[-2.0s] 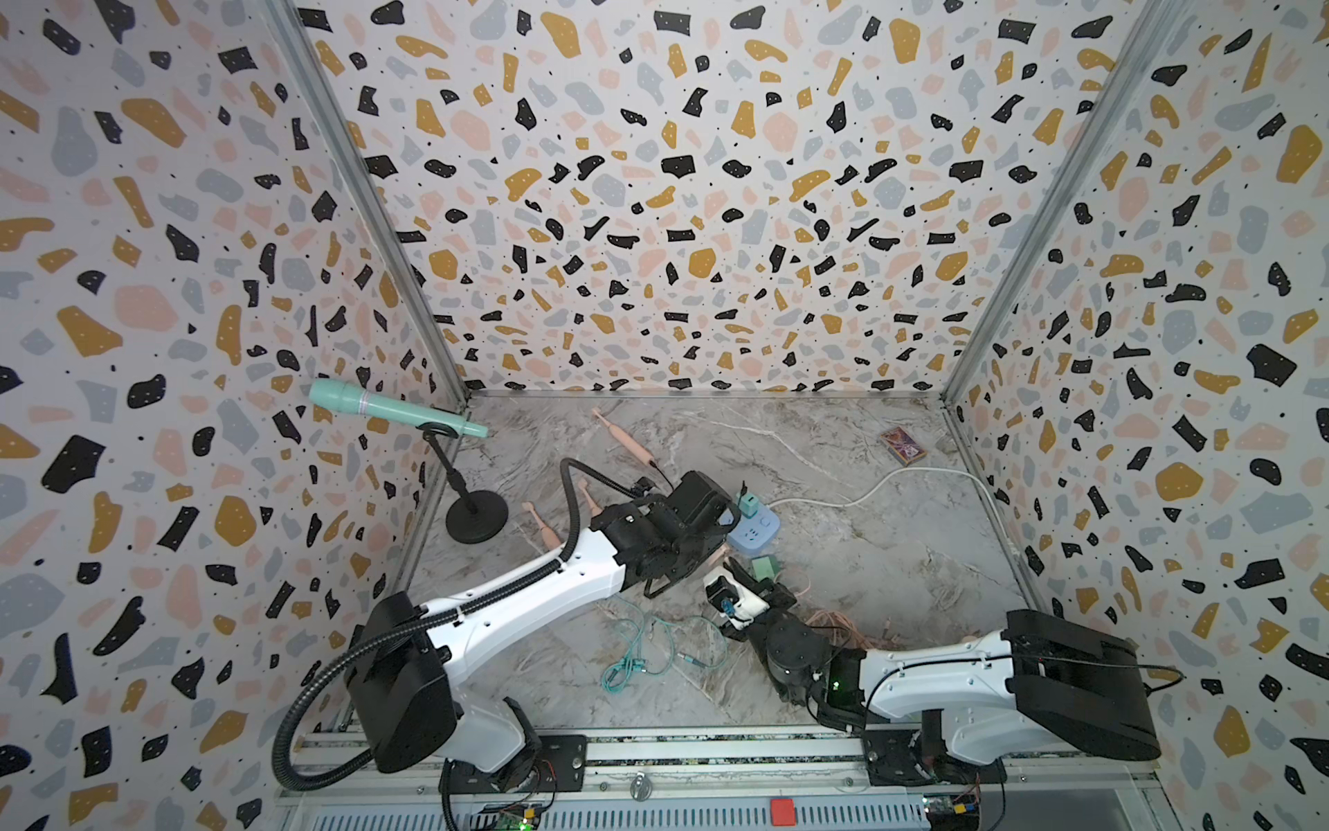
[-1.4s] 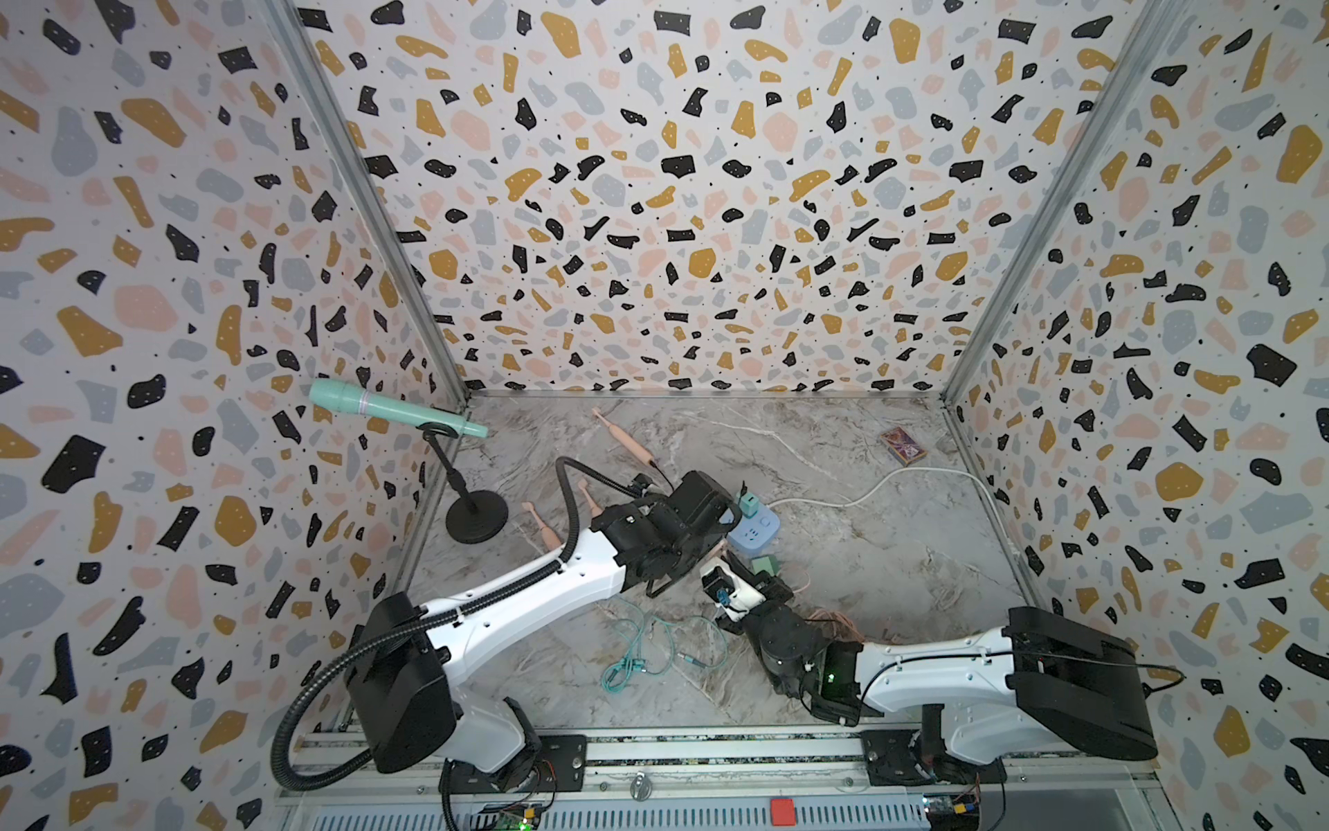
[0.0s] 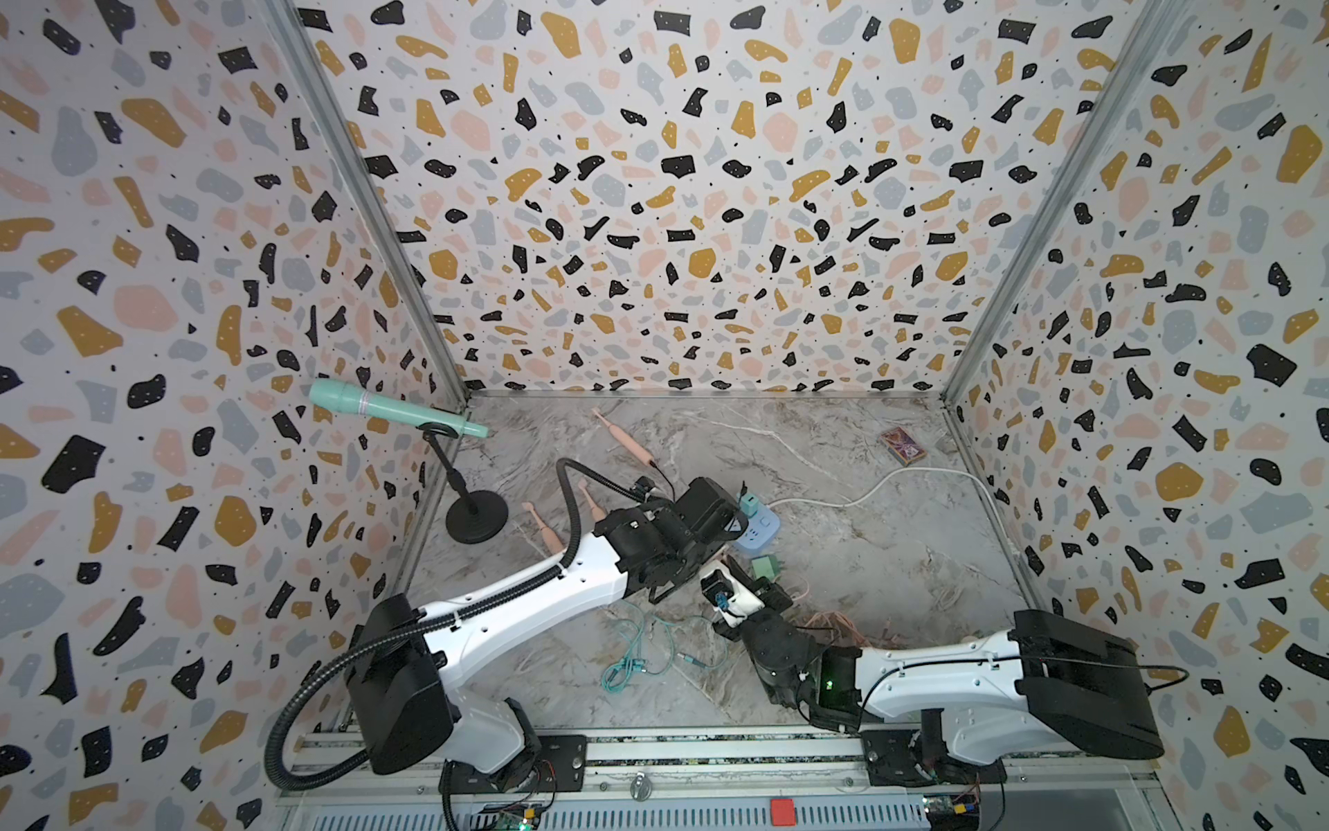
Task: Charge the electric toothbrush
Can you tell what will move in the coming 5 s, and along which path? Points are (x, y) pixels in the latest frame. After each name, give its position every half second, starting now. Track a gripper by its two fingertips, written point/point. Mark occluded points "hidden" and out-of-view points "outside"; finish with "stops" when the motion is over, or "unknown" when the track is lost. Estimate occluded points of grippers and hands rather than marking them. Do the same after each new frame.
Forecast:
pink USB charger plug: (718, 559) (718, 571) (720, 590) (716, 599) (710, 600) stops
robot's left gripper: (699, 552)/(718, 534) (704, 553)/(722, 536) (707, 592)/(728, 576) (694, 592)/(714, 575) (691, 595)/(712, 578) (691, 596)/(711, 579) (691, 596)/(711, 579) (686, 593)/(706, 576) (682, 589)/(702, 571) (679, 581)/(699, 563) (695, 591)/(715, 573)
robot's right gripper: (724, 558)/(727, 556) (727, 562)/(731, 560) (719, 595)/(740, 580) (745, 631)/(776, 599) (719, 647)/(737, 618) (722, 619)/(731, 607) (721, 616)/(727, 609) (717, 606)/(720, 603) (713, 601)/(715, 599) (707, 594)/(710, 591) (703, 614)/(737, 583)

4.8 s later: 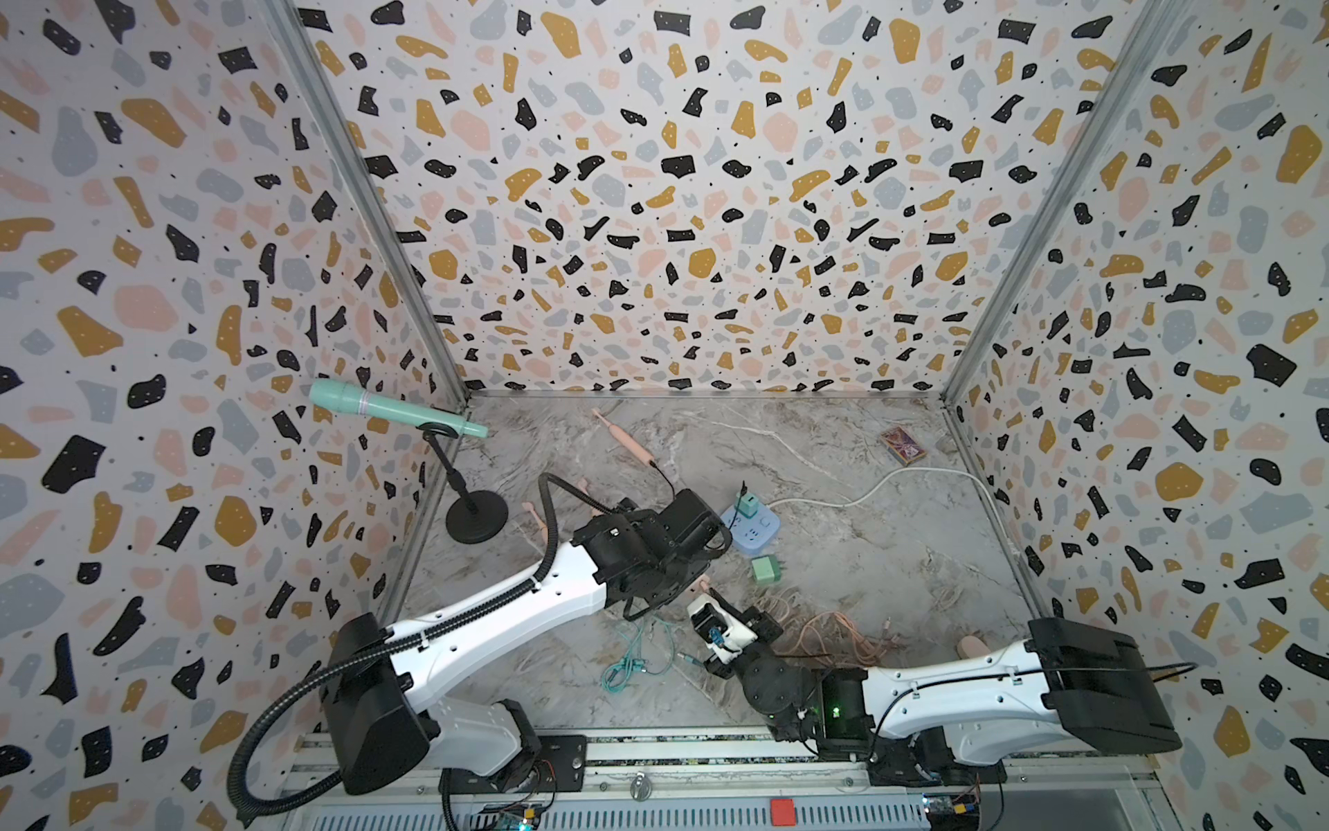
pink USB charger plug: (700, 586) (710, 600) (706, 569) (718, 571) (718, 567) (729, 558) (762, 536) (759, 512) hidden hidden hidden
robot's left gripper: (679, 580)/(698, 562) (693, 593)/(711, 574) (695, 568)/(704, 548) (709, 574)/(717, 553) (706, 573)/(714, 552) (705, 570)/(712, 549) (680, 565)/(698, 517) (600, 544)/(634, 501) (587, 549)/(626, 511) stops
robot's right gripper: (708, 592)/(712, 589) (716, 621)/(758, 583) (724, 601)/(754, 583) (712, 592)/(736, 580) (709, 580)/(719, 576) (706, 577)/(717, 572) (740, 559)/(751, 555) (759, 519)/(771, 516) (741, 524)/(752, 518) (735, 516)/(745, 508) (736, 511)/(745, 503)

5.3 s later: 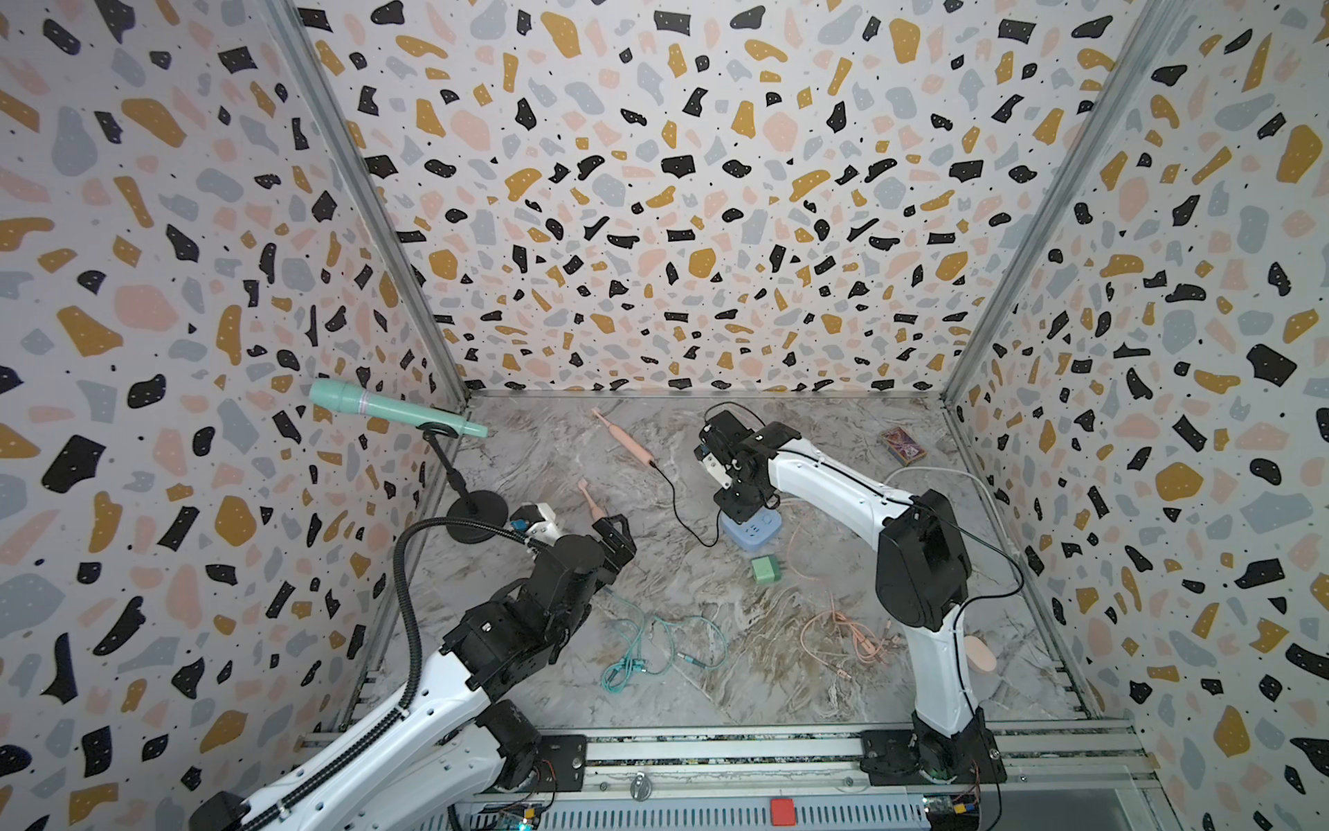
robot's left gripper: (580, 556)/(622, 520) (583, 557)/(625, 521) (589, 559)/(631, 524) (592, 561)/(634, 526) (594, 561)/(636, 526) (595, 561)/(637, 526) (597, 561)/(639, 526) (600, 560)/(640, 525) (609, 564)/(650, 530) stops

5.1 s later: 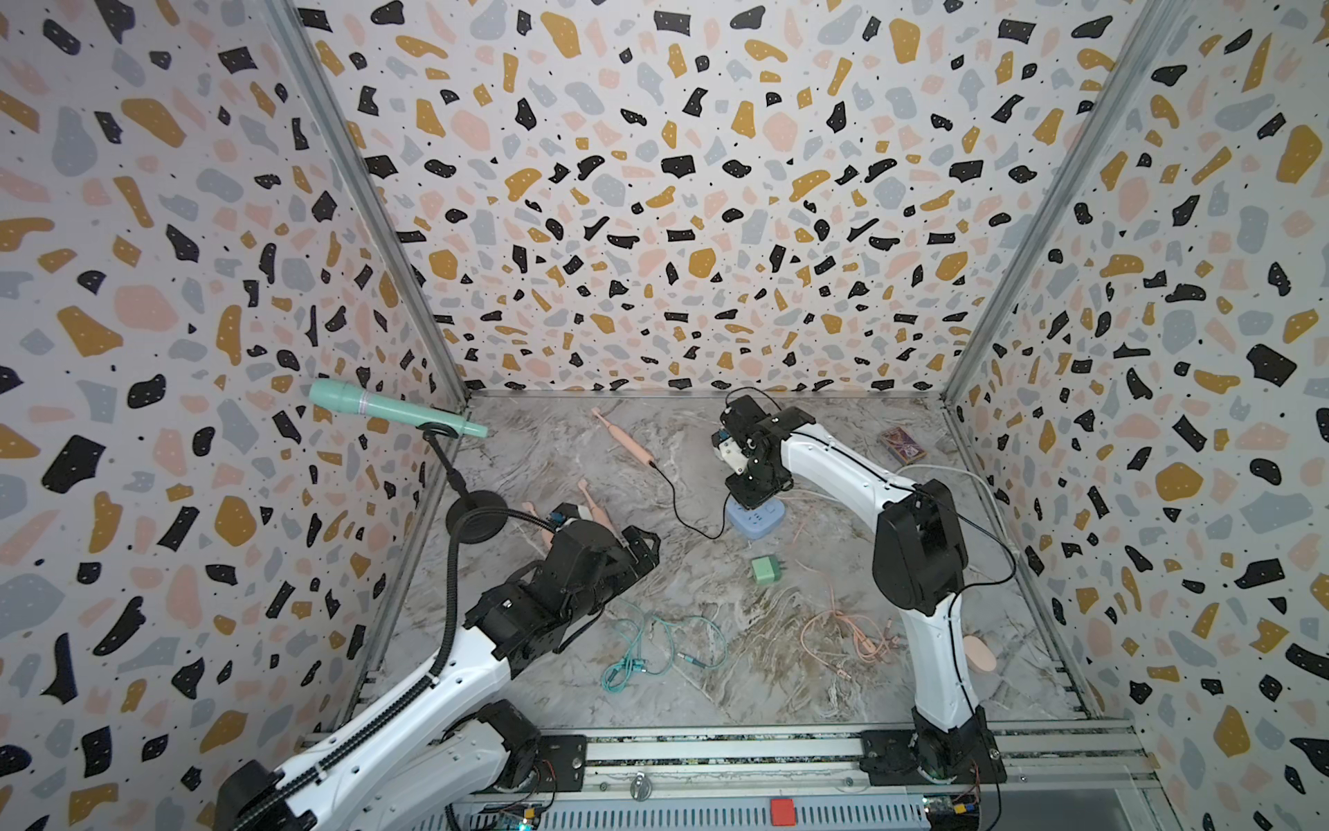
pink charging cable: (839, 634) (839, 634) (839, 634) (839, 634) (839, 634) (839, 634) (839, 634) (839, 642) (815, 648) (777, 638) (747, 592)
robot's left gripper: (614, 572)/(656, 539) (614, 573)/(656, 540) (618, 577)/(660, 545) (620, 580)/(664, 549) (621, 580)/(666, 550) (624, 578)/(668, 547) (632, 567)/(675, 538) (631, 570)/(670, 538) (636, 576)/(672, 541) (669, 594)/(697, 558) (696, 602)/(710, 580)
robot's right gripper: (742, 507)/(751, 500) (736, 515)/(745, 508) (735, 513)/(744, 505) (732, 512)/(743, 504) (714, 526)/(738, 503) (717, 504)/(745, 479) (813, 545)/(849, 532) (792, 648)/(818, 637) (795, 654)/(796, 654) (708, 625)/(709, 625) (723, 541)/(723, 541)

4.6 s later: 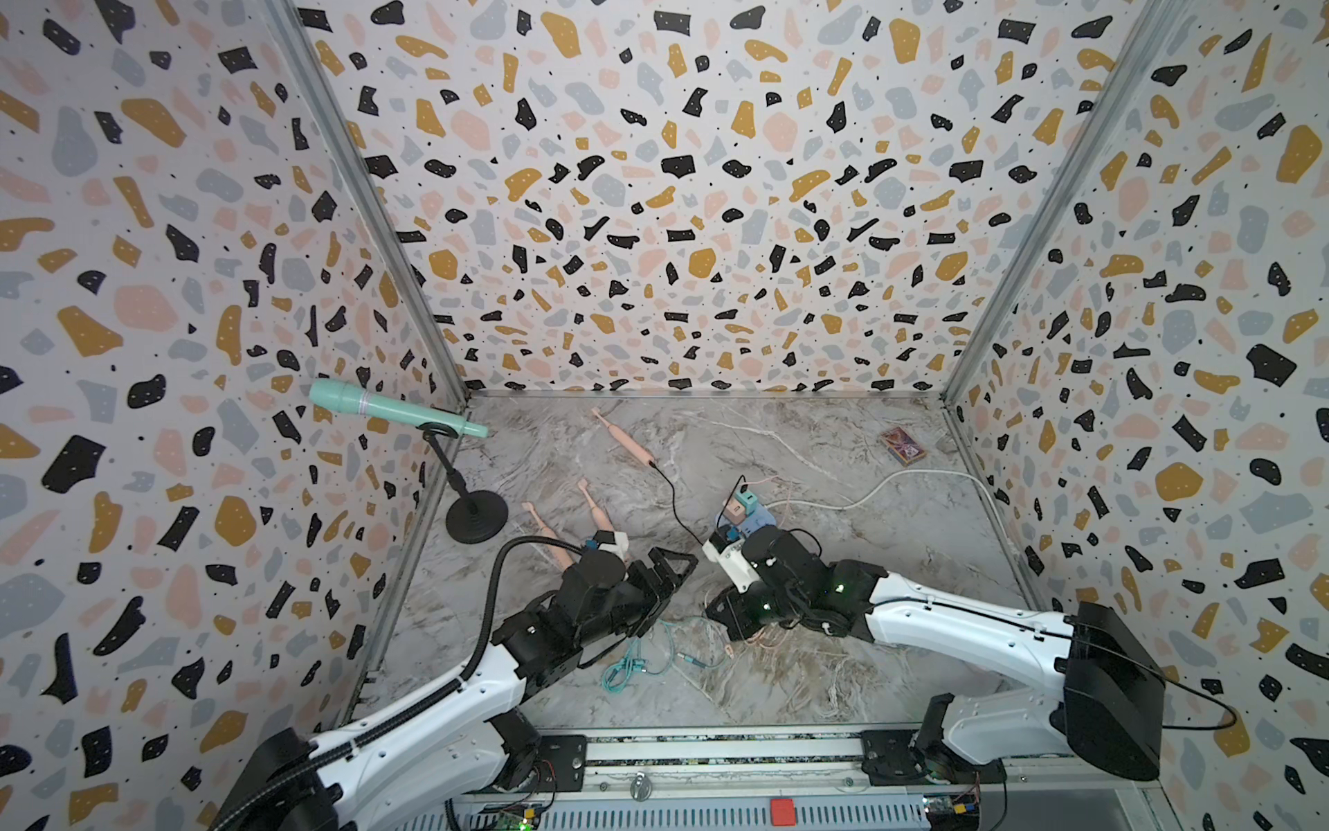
pink charging cable: (773, 634) (743, 586) (762, 582) (755, 580) (751, 580) (747, 585) (762, 591) (764, 623) (762, 644) (764, 655) (764, 661)
robot's left gripper: (669, 597)/(696, 562) (703, 604)/(716, 584) (729, 586)/(732, 581) (729, 585)/(734, 583) (725, 581)/(728, 580) (723, 580)/(724, 580) (723, 579)/(724, 578) (725, 641)/(726, 642) (725, 656)/(727, 656) stops
robot's right gripper: (708, 613)/(708, 613) (725, 536)/(726, 536) (731, 530)/(731, 530) (729, 532)/(729, 532) (730, 533)/(730, 533) (730, 533)/(731, 534) (766, 516)/(793, 505) (758, 629)/(755, 591) (737, 661)/(729, 624) (732, 672)/(725, 652) (730, 665)/(728, 660)

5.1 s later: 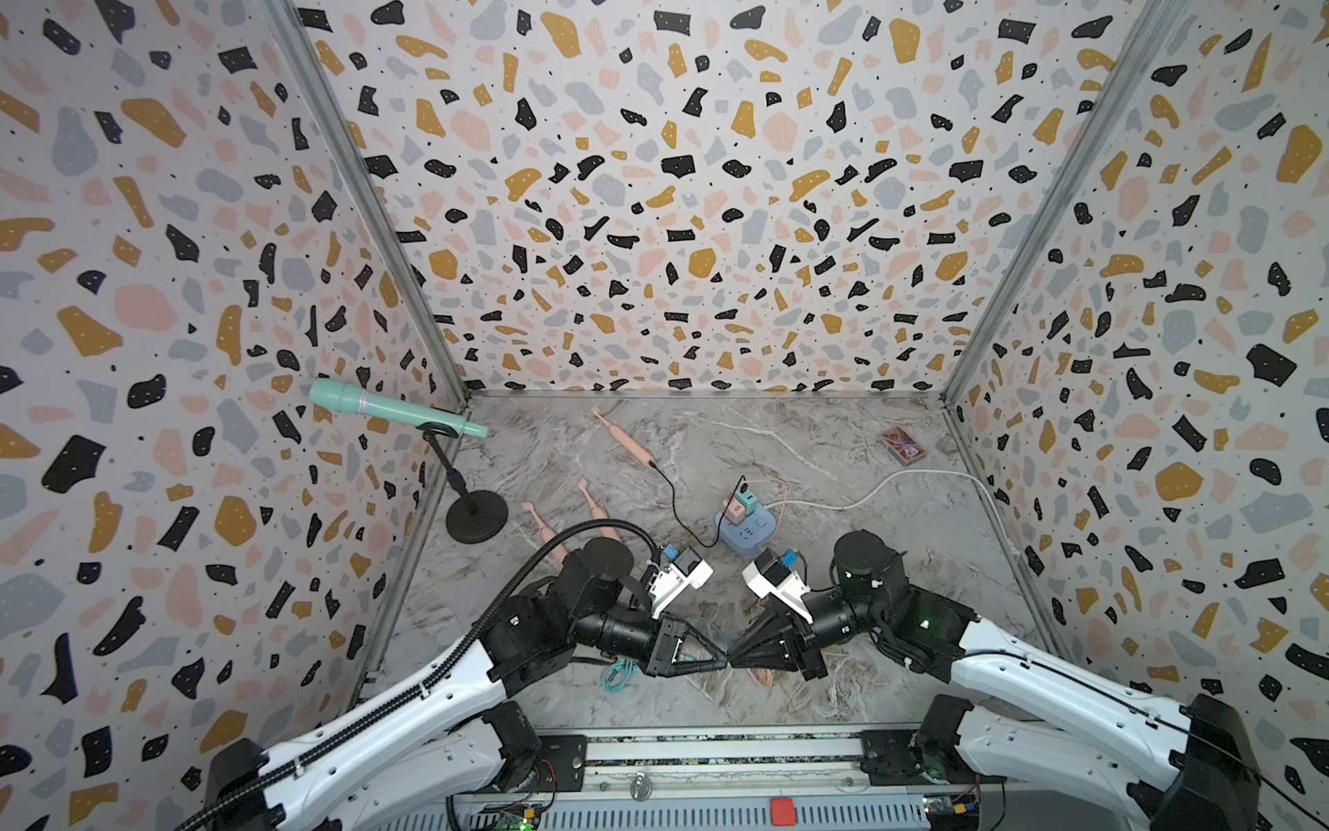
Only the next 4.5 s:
pink charging cable: (764, 663) (764, 659) (762, 656) (760, 656) (763, 656) (765, 655) (768, 651) (780, 637) (766, 643) (764, 646)
robot's left gripper: (723, 660)/(724, 660) (727, 645)/(728, 646) (727, 638)/(728, 639) (730, 633)/(731, 633) (729, 632)/(730, 633) (730, 631)/(731, 632) (718, 617)/(728, 624) (606, 547)/(647, 517) (581, 569)/(612, 537) (591, 539)/(612, 524)
robot's right gripper: (731, 665)/(729, 662) (732, 672)/(728, 660) (745, 646)/(739, 629) (746, 657)/(737, 641) (740, 637)/(735, 628) (737, 634)/(735, 630) (735, 626)/(734, 624) (757, 582)/(757, 581) (731, 607)/(733, 605) (725, 616)/(726, 614)

